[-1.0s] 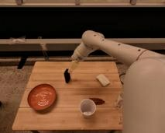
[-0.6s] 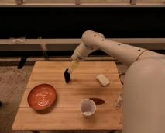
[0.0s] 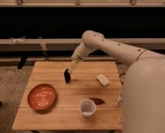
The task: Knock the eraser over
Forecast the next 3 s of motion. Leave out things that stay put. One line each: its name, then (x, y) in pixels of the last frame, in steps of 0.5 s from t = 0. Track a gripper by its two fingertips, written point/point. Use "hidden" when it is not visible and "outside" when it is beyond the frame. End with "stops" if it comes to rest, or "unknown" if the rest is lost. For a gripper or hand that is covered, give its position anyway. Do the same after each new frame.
robot's right gripper: (68, 73)/(70, 60) (68, 73)/(70, 60) (68, 73)/(70, 60) (66, 80)/(66, 67) (67, 86)/(67, 73) (68, 90)/(67, 77) (66, 91)/(65, 78)

